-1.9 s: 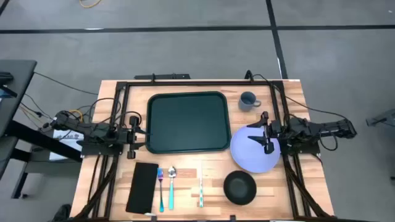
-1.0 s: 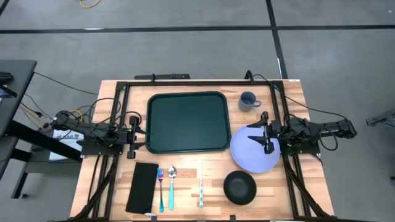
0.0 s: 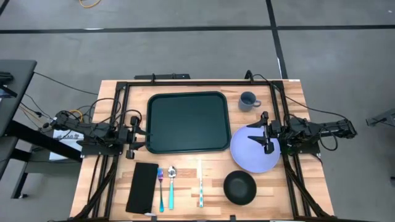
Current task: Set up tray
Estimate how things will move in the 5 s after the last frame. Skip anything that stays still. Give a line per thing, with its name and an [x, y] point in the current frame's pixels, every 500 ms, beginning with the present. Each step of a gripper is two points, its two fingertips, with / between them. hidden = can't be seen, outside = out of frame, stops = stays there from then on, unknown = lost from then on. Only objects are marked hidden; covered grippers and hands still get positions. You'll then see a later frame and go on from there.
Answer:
robot's left gripper: [153, 136]/[152, 143] [153, 137]/[151, 141] [153, 128]/[152, 131] [155, 125]/[158, 129] [159, 116]/[163, 119] [161, 116]/[164, 120] [161, 116]/[164, 120] stops
robot's right gripper: [247, 136]/[246, 127] [247, 136]/[246, 127] [247, 134]/[247, 124] [255, 108]/[253, 107] [251, 108]/[251, 108] [239, 102]/[245, 98] [243, 100]/[251, 96] [223, 108]/[224, 102] [226, 116]/[223, 110] [224, 113]/[223, 106] [239, 101]/[246, 96]

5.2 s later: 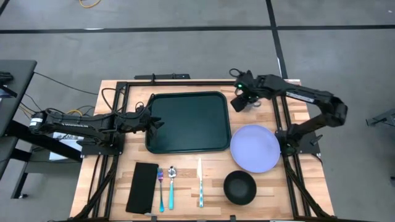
grey mug: [248, 101] [248, 101] [248, 101] [244, 99] [225, 94] [220, 94] [218, 98] stops
robot's right gripper: [239, 101]/[246, 96] [240, 105]/[246, 99] [241, 104]/[243, 103] [237, 101]/[238, 100] [216, 96]/[216, 96] [213, 98]/[213, 97] [211, 99]/[211, 99] [210, 102]/[211, 101] [209, 102]/[211, 99] [208, 103]/[213, 98] [216, 130]/[222, 125]

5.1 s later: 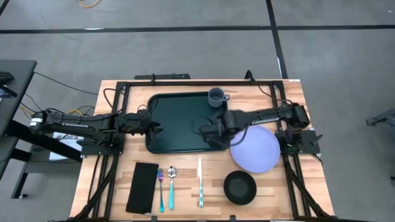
lavender plate: [255, 149] [255, 149] [255, 149] [255, 148] [256, 146] [238, 134] [209, 124] [206, 124] stops
robot's right gripper: [223, 137]/[229, 132] [228, 153]/[235, 150] [228, 155]/[233, 152] [234, 156]/[236, 155] [233, 154]/[233, 154] [228, 143]/[228, 143] [212, 142]/[212, 141] [208, 141]/[208, 141] [205, 143]/[205, 141] [200, 140]/[201, 138] [219, 142]/[220, 140]

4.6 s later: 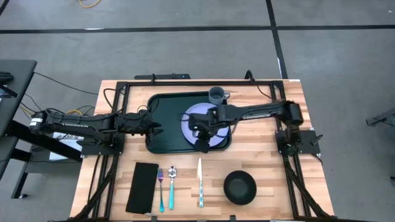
black bowl: [240, 187] [240, 187] [240, 187] [240, 187] [235, 185] [223, 169] [208, 133] [204, 126] [205, 126] [206, 123] [206, 122]
robot's right gripper: [200, 139]/[201, 136] [225, 143]/[226, 142] [251, 158]/[258, 155] [251, 184]/[260, 180] [249, 189]/[253, 186] [235, 167]/[236, 167] [221, 123]/[222, 123] [215, 122]/[215, 122] [216, 119]/[216, 119] [217, 117]/[217, 117] [216, 117]/[218, 116]

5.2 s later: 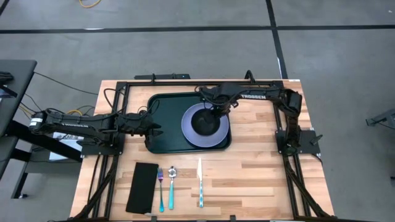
black folded napkin: [142, 188] [142, 188] [142, 188] [142, 188] [143, 187] [145, 181] [145, 173] [151, 157] [156, 140] [161, 130] [163, 127]
robot's left gripper: [162, 127]/[163, 132] [162, 129]/[163, 134] [149, 154]/[148, 159] [144, 164]/[143, 170] [147, 162]/[147, 166] [147, 162]/[147, 162] [143, 158]/[143, 158] [146, 143]/[146, 143] [154, 123]/[154, 123] [161, 114]/[161, 114] [162, 112]/[162, 112]
robot's right gripper: [217, 118]/[219, 116] [214, 110]/[217, 108] [218, 143]/[219, 139] [231, 151]/[232, 147] [237, 148]/[238, 145] [238, 148]/[239, 144] [239, 146]/[241, 143] [238, 142]/[239, 139] [237, 138]/[238, 135] stops

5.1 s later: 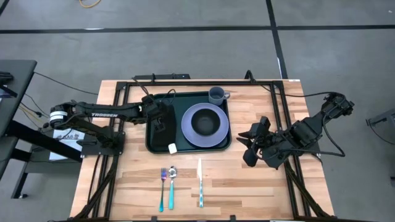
robot's left gripper: [162, 111]/[162, 111] [161, 108]/[161, 110] [163, 114]/[165, 118] [165, 132]/[167, 136] [166, 145]/[167, 149] [166, 157]/[168, 160] [160, 179]/[164, 180] [158, 186]/[162, 187] stops
robot's right gripper: [237, 138]/[238, 135] [237, 138]/[239, 135] [239, 137]/[240, 134] [245, 139]/[246, 136] [242, 148]/[242, 146] [247, 155]/[247, 155] [248, 154]/[248, 154] [249, 154]/[249, 154] [247, 151]/[247, 151] stops

